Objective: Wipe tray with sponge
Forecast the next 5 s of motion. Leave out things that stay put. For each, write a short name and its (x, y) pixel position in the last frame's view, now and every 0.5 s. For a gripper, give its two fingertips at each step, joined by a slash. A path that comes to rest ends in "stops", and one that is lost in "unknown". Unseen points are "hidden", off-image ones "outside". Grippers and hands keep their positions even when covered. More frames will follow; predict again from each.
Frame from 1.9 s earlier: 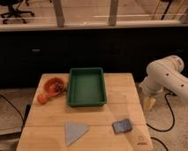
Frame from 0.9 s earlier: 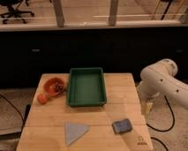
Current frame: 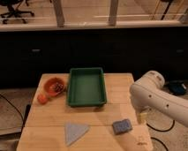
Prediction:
robot's right gripper: (140, 124)/(131, 101) (138, 127)/(128, 105) (136, 131)/(125, 108) (134, 133)/(123, 111) (134, 134)/(121, 113) (133, 135)/(121, 114) (133, 135)/(120, 115) (132, 136)/(120, 115) (132, 136)/(120, 116) (132, 137)/(120, 117) (131, 138)/(120, 117)

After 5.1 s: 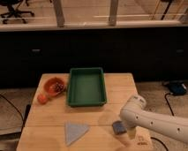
blue-gray sponge: (123, 127) (123, 127) (123, 127) (123, 127) (123, 127) (123, 127) (123, 128) (124, 132) (125, 133) (126, 131) (127, 129)
robot's right gripper: (131, 138)/(120, 118) (131, 140)/(120, 119) (130, 142)/(120, 120) (130, 143)/(121, 121) (129, 144)/(120, 122) (129, 145)/(121, 123) (129, 144)/(122, 124) (129, 143)/(123, 126) (128, 135)/(126, 129) (127, 129)/(127, 128) (128, 126)/(127, 125)

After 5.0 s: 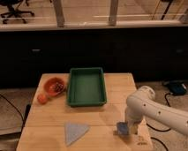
blue-gray sponge: (127, 129) (126, 125) (125, 122) (121, 115) (119, 110) (116, 105) (113, 99) (112, 91) (111, 87) (108, 86) (105, 86)
robot's right gripper: (128, 126)/(127, 125) (127, 122)/(126, 120) (125, 120)/(125, 118) (121, 113)/(121, 112) (119, 107)/(118, 106) (116, 101)/(115, 100) (113, 96)/(113, 95) (113, 91)/(113, 89) (111, 84)/(111, 83) (107, 84)/(107, 83) (104, 84)/(104, 83)

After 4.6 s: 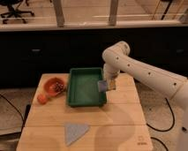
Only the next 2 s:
blue-gray sponge: (107, 85) (105, 86) (103, 86) (100, 86) (99, 86)
robot's right gripper: (107, 84)/(107, 82) (104, 84)/(103, 83) (102, 84)/(102, 83) (100, 85)/(100, 84) (98, 85)/(98, 84)

